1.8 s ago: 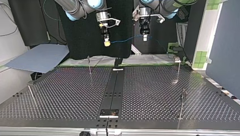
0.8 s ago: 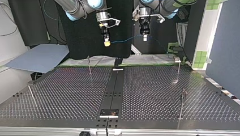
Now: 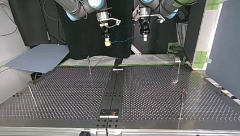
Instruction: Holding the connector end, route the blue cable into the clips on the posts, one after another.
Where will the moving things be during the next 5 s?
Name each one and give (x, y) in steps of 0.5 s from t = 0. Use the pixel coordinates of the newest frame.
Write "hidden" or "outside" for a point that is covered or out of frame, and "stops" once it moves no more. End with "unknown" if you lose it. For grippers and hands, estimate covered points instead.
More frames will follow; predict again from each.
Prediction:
blue cable: (144, 36) (145, 36) (145, 34) (145, 33) (145, 36) (147, 41) (148, 46) (155, 52) (162, 59) (167, 66) (171, 69)
robot's left gripper: (144, 39) (145, 39) (144, 37) (144, 36) (145, 37) (147, 40) (150, 48) (161, 54) (172, 62) (182, 72) (189, 76)
robot's right gripper: (108, 43) (109, 36) (109, 36) (109, 36) (108, 42) (113, 52) (114, 59) (114, 62) (120, 64) (126, 69) (126, 72)

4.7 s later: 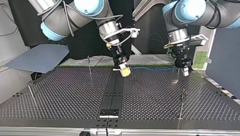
blue cable: (170, 68) (173, 71) (177, 74) (179, 76) (180, 77) (181, 78) (181, 79) (181, 82) (181, 84) stops
robot's left gripper: (186, 73) (191, 77) (198, 85) (201, 89) (199, 92) (203, 97) (201, 101) (206, 105) (206, 111) (206, 112) (204, 105)
robot's right gripper: (126, 71) (126, 72) (128, 77) (135, 84) (139, 88) (143, 88) (140, 90) (136, 95) (132, 96) (130, 96) (129, 97)

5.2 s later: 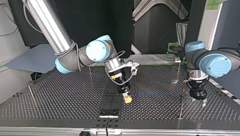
blue cable: (179, 83) (176, 79) (175, 77) stops
robot's left gripper: (199, 102) (196, 89) (187, 83) (187, 81) (188, 81) (188, 82) (186, 82) (186, 82) (178, 81) (168, 80) (167, 89)
robot's right gripper: (129, 97) (125, 99) (121, 100) (120, 100) (119, 101) (119, 101) (120, 100) (119, 100) (118, 100) (119, 98) (119, 103)

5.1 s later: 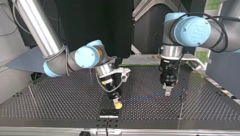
blue cable: (174, 78) (175, 78) (176, 78) (176, 78) (176, 78) (176, 78) (175, 78) (172, 79) (170, 80) (168, 82) (167, 84)
robot's left gripper: (166, 90) (163, 97) (163, 97) (166, 97) (167, 99) (168, 100) (163, 99) (154, 91) (145, 81) (138, 74) (128, 67)
robot's right gripper: (119, 103) (124, 101) (126, 100) (126, 100) (127, 99) (127, 98) (125, 95) (119, 87) (115, 77) (109, 73) (107, 65)

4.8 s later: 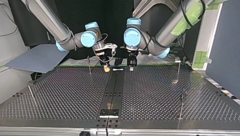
blue cable: (168, 83) (167, 84) (166, 85) (164, 82) (163, 79) (163, 81) (162, 83) (161, 86) stops
robot's left gripper: (131, 69) (127, 62) (123, 55) (119, 52) (115, 51) (112, 47) (107, 43) (102, 46) (99, 48) (97, 49) (96, 51)
robot's right gripper: (108, 68) (104, 61) (103, 55) (101, 52) (98, 51) (96, 49) (89, 46) (83, 47) (82, 49) (81, 49) (80, 52)

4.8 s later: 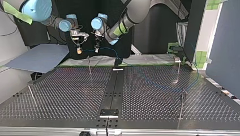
blue cable: (160, 86) (159, 85) (158, 84) (156, 82) (156, 81) (155, 80) stops
robot's left gripper: (96, 51) (95, 53) (97, 55) (94, 55) (93, 55) (95, 56) (94, 57) (95, 59) (93, 60) (95, 60) (95, 62)
robot's right gripper: (80, 51) (79, 51) (76, 53) (74, 54) (74, 53) (74, 54) (73, 56) (73, 57) (73, 57) stops

